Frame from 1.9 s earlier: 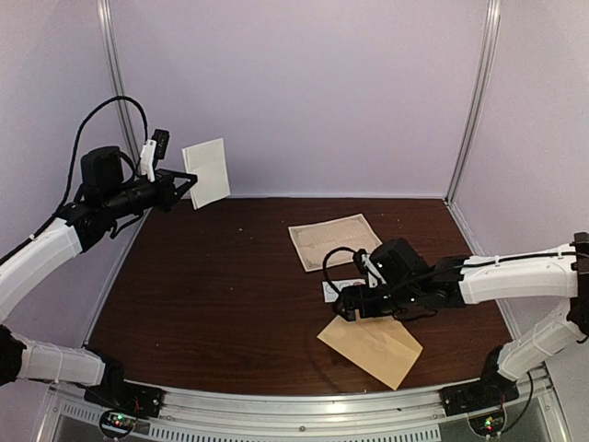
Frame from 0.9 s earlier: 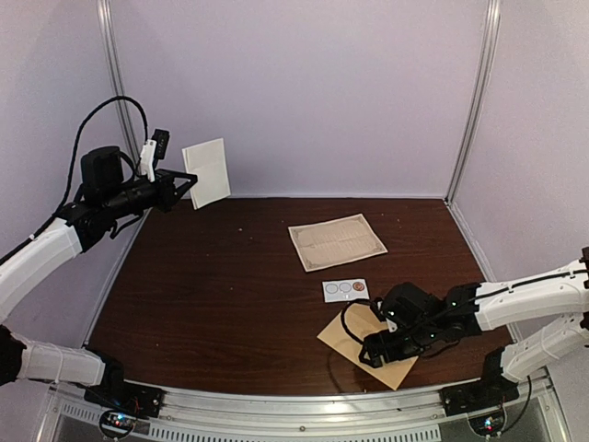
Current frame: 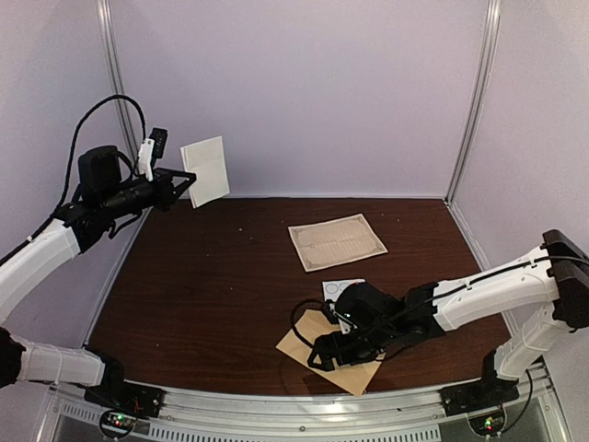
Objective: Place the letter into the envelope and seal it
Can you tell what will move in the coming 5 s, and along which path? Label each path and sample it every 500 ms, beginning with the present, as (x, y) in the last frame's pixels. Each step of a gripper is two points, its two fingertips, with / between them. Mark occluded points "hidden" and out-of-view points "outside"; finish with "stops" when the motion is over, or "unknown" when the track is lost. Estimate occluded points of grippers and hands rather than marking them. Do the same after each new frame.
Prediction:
folded white letter: (205, 171) (204, 171) (204, 171) (204, 171) (236, 203) (268, 235) (297, 268) (302, 284) (316, 259) (319, 232) (314, 219)
brown envelope: (332, 351) (332, 351) (326, 344) (319, 335) (315, 328) (311, 321) (307, 315) stops
robot's left gripper: (194, 177)/(194, 177) (194, 177)/(194, 177) (194, 177)/(194, 177) (193, 176)/(194, 176) (195, 178)/(195, 178) (240, 214)/(240, 214) (283, 266)/(283, 266) (283, 271)/(283, 273) (273, 270)/(273, 270) (259, 231)/(264, 242) (280, 224)/(281, 230)
robot's right gripper: (309, 364)/(337, 360) (299, 351)/(324, 330) (296, 348)/(320, 326) (286, 323)/(313, 313) (268, 294)/(298, 292) (290, 225)/(315, 216) (303, 254)/(310, 245) (309, 264)/(309, 264) (329, 240)/(329, 240) (347, 216)/(347, 216) (339, 204)/(339, 204)

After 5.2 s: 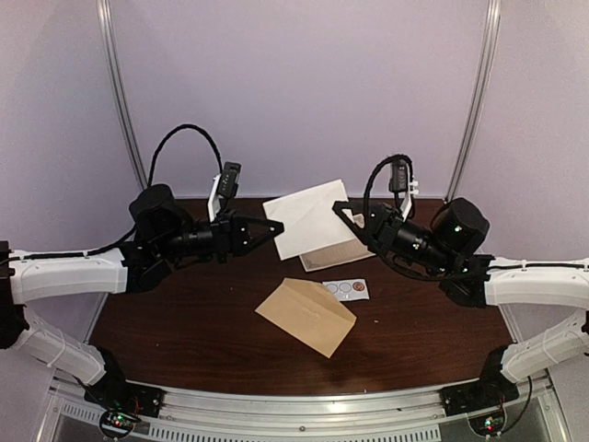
folded white letter: (309, 219) (306, 242) (307, 281) (313, 286) (314, 283) (321, 279) (319, 283) (323, 284) (322, 289) (320, 295) (318, 295)
robot's left gripper: (282, 226)/(282, 226) (281, 245)/(281, 245) (284, 278)/(284, 278) (289, 281)/(289, 281) (287, 271)/(291, 280) (267, 287)/(278, 292) (269, 309)/(279, 311) (268, 325)/(277, 326) (270, 326)/(279, 328) (273, 327)/(282, 328) (276, 326)/(284, 328)
robot's right gripper: (334, 206)/(334, 206) (335, 203)/(352, 198) (311, 257)/(324, 242) (310, 273)/(313, 266) (311, 267)/(311, 267) (322, 263)/(322, 263) (319, 271)/(319, 271) (321, 272)/(321, 272) (323, 278)/(323, 278) (323, 282)/(323, 282) (317, 282)/(317, 282)

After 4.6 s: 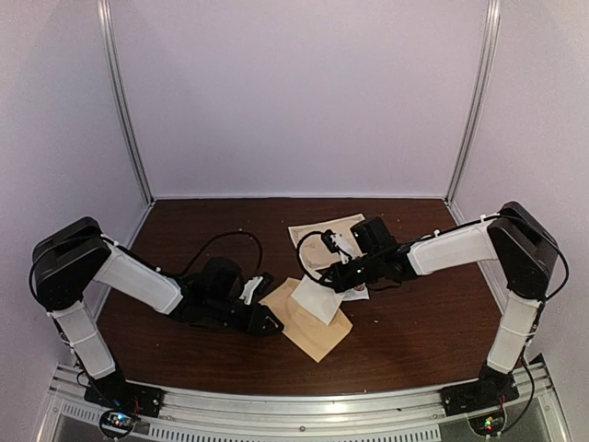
folded white letter: (319, 295) (318, 296) (319, 299) (319, 303) (317, 308) (315, 316) (316, 316) (317, 316) (314, 318) (310, 321) (309, 321)
robot's right gripper: (322, 281)/(322, 281) (316, 284)/(316, 284) (312, 288)/(312, 288) (319, 291)/(319, 291) (313, 297)/(313, 297) (308, 307)/(308, 307) (308, 292)/(324, 289) (317, 309)/(332, 306) (317, 317)/(332, 314) (307, 324)/(321, 321) (304, 324)/(319, 322)

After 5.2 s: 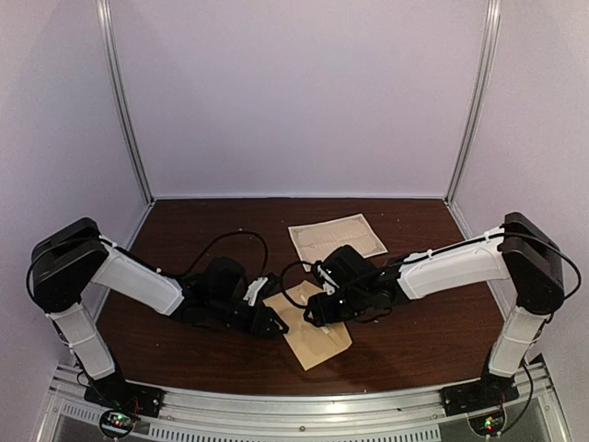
beige sheet with ornate border: (336, 242) (336, 242) (336, 242) (336, 242) (336, 242) (336, 242) (336, 242) (336, 242) (333, 242) (326, 240) (320, 238)
robot's left gripper: (279, 328)/(288, 330) (271, 321)/(281, 322) (271, 318)/(280, 319) (273, 318)/(282, 319) (261, 296)/(275, 297) (216, 205)/(233, 205) (188, 192)/(207, 193) stops
robot's right gripper: (306, 317)/(324, 314) (300, 299)/(317, 297) (298, 307)/(314, 305) (291, 308)/(307, 306) (291, 290)/(314, 286) (350, 239)/(378, 244) (379, 246)/(398, 251) (381, 244)/(395, 248) (378, 244)/(388, 249) (375, 245)/(380, 248) (372, 245)/(372, 245)

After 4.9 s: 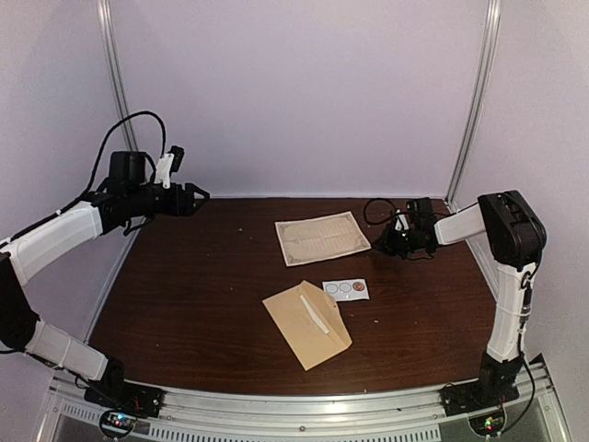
beige sheet with ornate border: (321, 239) (308, 237) (305, 239) (306, 239) (307, 239) (308, 239) (308, 238) (307, 238) (303, 239) (300, 243) (297, 255)
robot's left gripper: (189, 195)/(209, 197) (194, 202)/(212, 204) (206, 210)/(224, 212) (246, 229)/(263, 230) (268, 228)/(284, 227) (282, 233)/(297, 233) (285, 242)/(300, 242) (285, 242)/(300, 242) (285, 243)/(299, 244) (281, 256)/(295, 257) (278, 267)/(293, 269)
robot's right gripper: (373, 245)/(373, 245) (349, 255)/(349, 255) (320, 281)/(321, 282) (348, 233)/(360, 237) (352, 241)/(364, 246) (352, 237)/(363, 243) (350, 235)/(359, 240) (346, 233)/(353, 238) (337, 232)/(347, 241) (338, 231)/(349, 245) (336, 236)/(347, 250)

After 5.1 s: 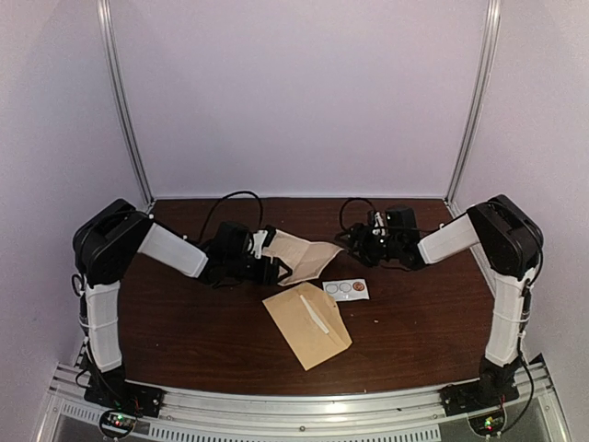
beige sheet with ornate border: (296, 258) (302, 265) (300, 267) (299, 268) (301, 261) (321, 212) (317, 203) (295, 186) (295, 186) (289, 189) (275, 194)
robot's left gripper: (276, 271)/(292, 273) (272, 277)/(287, 280) (272, 277)/(287, 280) (272, 277)/(287, 280) (266, 276)/(283, 278) (225, 200)/(247, 202) (219, 194)/(237, 201) (236, 199)/(243, 210) (236, 196)/(237, 203) (237, 199)/(237, 200) (239, 202)/(239, 202)
robot's right gripper: (337, 237)/(349, 251) (351, 234)/(366, 249) (344, 253)/(358, 264) (331, 258)/(341, 266) (332, 256)/(332, 256) (345, 192)/(345, 192) (345, 183)/(345, 183) (348, 161)/(348, 161) (346, 162)/(346, 162) (342, 166)/(342, 166) (293, 189)/(298, 188)

